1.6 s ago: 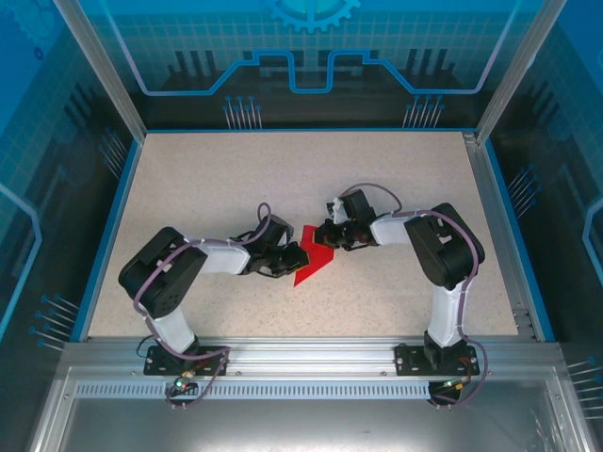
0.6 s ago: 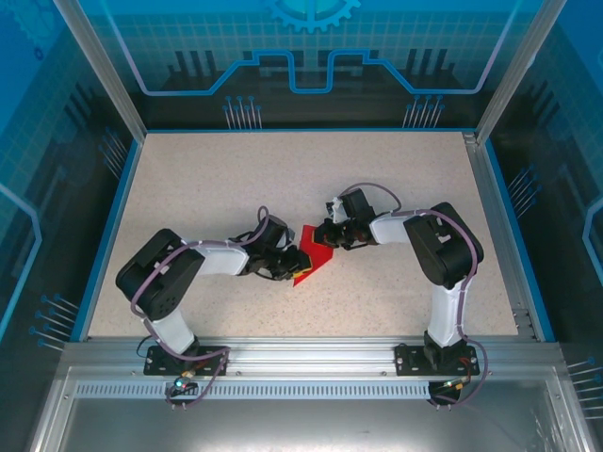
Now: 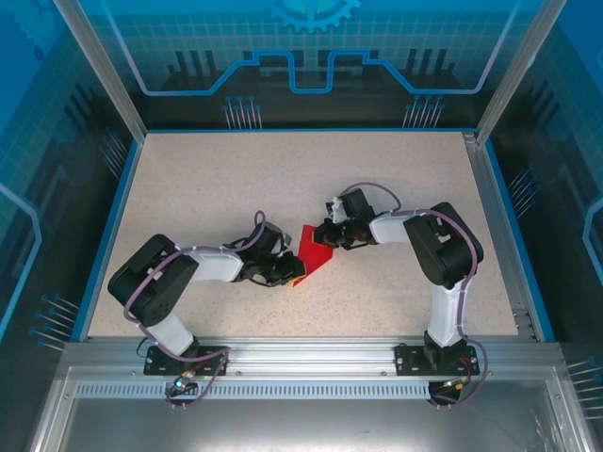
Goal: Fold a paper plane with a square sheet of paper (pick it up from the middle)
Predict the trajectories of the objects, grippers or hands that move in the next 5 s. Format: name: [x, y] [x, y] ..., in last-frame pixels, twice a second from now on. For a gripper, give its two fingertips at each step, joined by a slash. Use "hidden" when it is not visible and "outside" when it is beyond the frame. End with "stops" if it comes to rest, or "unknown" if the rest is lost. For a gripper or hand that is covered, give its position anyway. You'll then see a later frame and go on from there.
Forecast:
red folded paper: [314, 250] [314, 250] [315, 250] [315, 250] [315, 250] [314, 250] [314, 250] [312, 249] [311, 246] [311, 235] [326, 224]
robot's left gripper: [301, 277]/[305, 275] [289, 291]/[293, 290] [283, 270]/[291, 267] [293, 254]/[305, 251] [295, 253]/[307, 250] [295, 255]/[305, 253] [295, 255]/[304, 254] [294, 255]/[301, 253] [295, 255]/[301, 253] [290, 250]/[296, 248] [266, 235]/[276, 232]
robot's right gripper: [314, 241]/[314, 241] [314, 241]/[314, 241] [317, 238]/[323, 239] [326, 248]/[336, 251] [326, 257]/[336, 261] [325, 258]/[335, 262] [319, 252]/[329, 258] [312, 246]/[323, 253] [309, 247]/[316, 252] [307, 240]/[308, 240] [335, 210]/[337, 210]

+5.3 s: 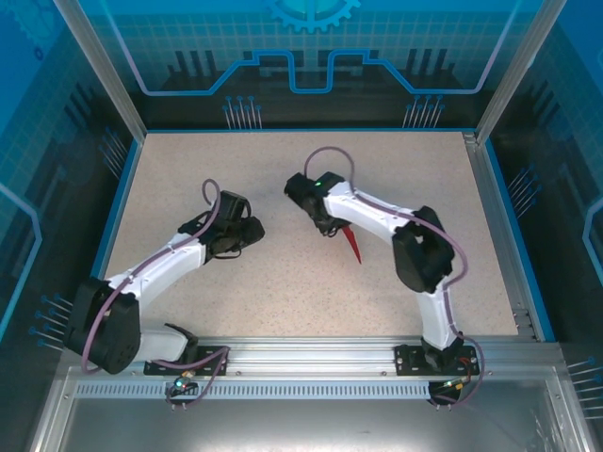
red folded paper: [343, 226] [310, 245] [304, 247] [305, 247] [307, 248] [307, 247] stops
robot's left gripper: [246, 237]/[258, 231] [234, 239]/[248, 232] [248, 246]/[262, 238] [267, 249]/[280, 242] [275, 248]/[287, 241] [279, 248]/[291, 240] [279, 248]/[291, 240] [279, 249]/[291, 241] [278, 247]/[291, 239] [279, 234]/[290, 221] [289, 229]/[296, 219]
robot's right gripper: [342, 222]/[344, 221] [292, 250]/[308, 244] [312, 228]/[319, 229] [310, 248]/[311, 249] [319, 249]/[320, 250] [318, 246]/[324, 248] [314, 244]/[324, 246] [313, 249]/[322, 251] [312, 248]/[313, 248] [317, 239]/[318, 239] [314, 235]/[315, 235]

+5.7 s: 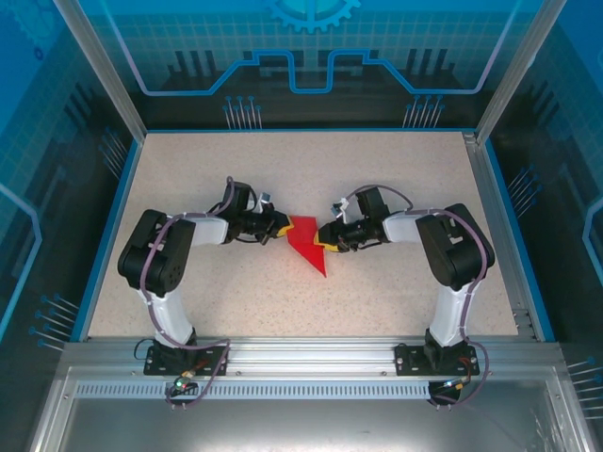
robot's left gripper: [292, 227]/[293, 226] [292, 236]/[293, 235] [291, 235]/[292, 235] [291, 237]/[291, 236] [291, 237]/[291, 236] [289, 239]/[291, 237] [277, 235]/[288, 224] [274, 238]/[286, 226] [280, 243]/[293, 232] [288, 240]/[289, 239] [287, 241]/[288, 240]
robot's right gripper: [315, 242]/[319, 245] [318, 238]/[332, 237] [302, 272]/[316, 261] [306, 271]/[315, 263] [311, 270]/[317, 264] [313, 267]/[314, 267] [316, 265]/[316, 265] [314, 271]/[315, 270] [313, 269]/[314, 268] [312, 271]/[315, 269] [315, 277]/[318, 274]

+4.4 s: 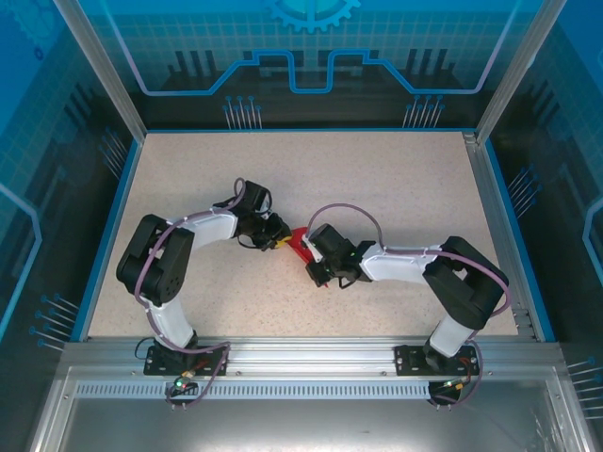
robot's left gripper: [287, 241]/[290, 239] [288, 240]/[288, 240] [287, 240]/[288, 240] [287, 240]/[288, 240] [287, 240]/[288, 240] [287, 240]/[288, 240] [287, 240]/[288, 240] [287, 240]/[288, 240] [273, 230]/[284, 221] [271, 229]/[282, 221] [275, 234]/[284, 228]
robot's right gripper: [312, 270]/[314, 269] [314, 276]/[318, 274] [316, 280]/[319, 277] [320, 281]/[321, 280] [318, 280]/[323, 276] [304, 274]/[316, 265] [305, 273]/[314, 266] [311, 270]/[311, 269] stops

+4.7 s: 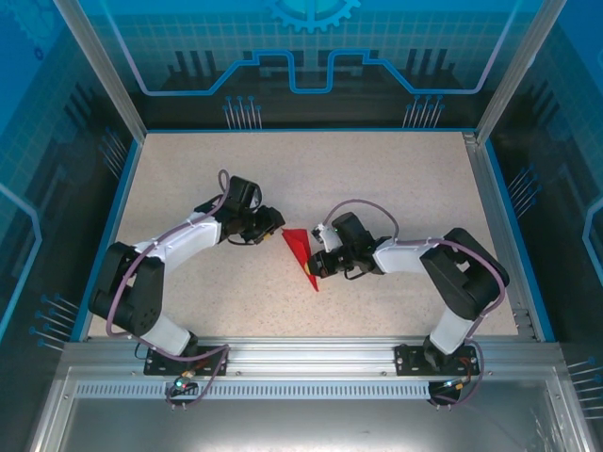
robot's left gripper: [272, 232]/[282, 225] [281, 235]/[289, 228] [297, 242]/[305, 237] [304, 245]/[313, 240] [305, 245]/[313, 239] [305, 244]/[313, 238] [301, 239]/[310, 234] [297, 240]/[306, 235] [297, 240]/[306, 235] [299, 243]/[308, 238] [305, 243]/[313, 238]

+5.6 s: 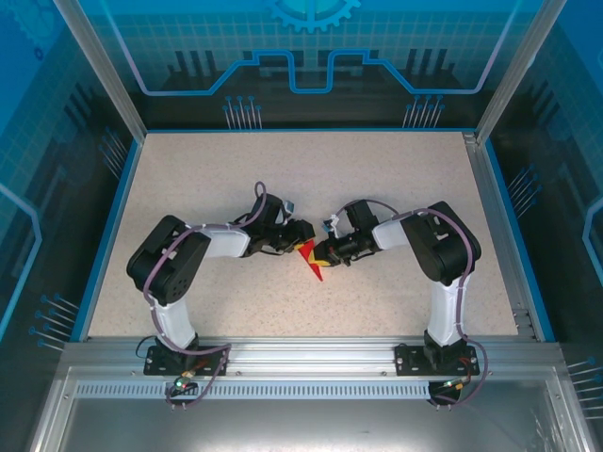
robot's right gripper: [311, 261]/[311, 261] [310, 261]/[311, 261] [312, 261]/[314, 262] [312, 264]/[316, 266] [314, 267]/[316, 268] [315, 271]/[318, 272] [317, 272]/[320, 272] [320, 275]/[321, 275] [320, 277]/[322, 277] [321, 278]/[322, 278] [323, 281]/[324, 281]

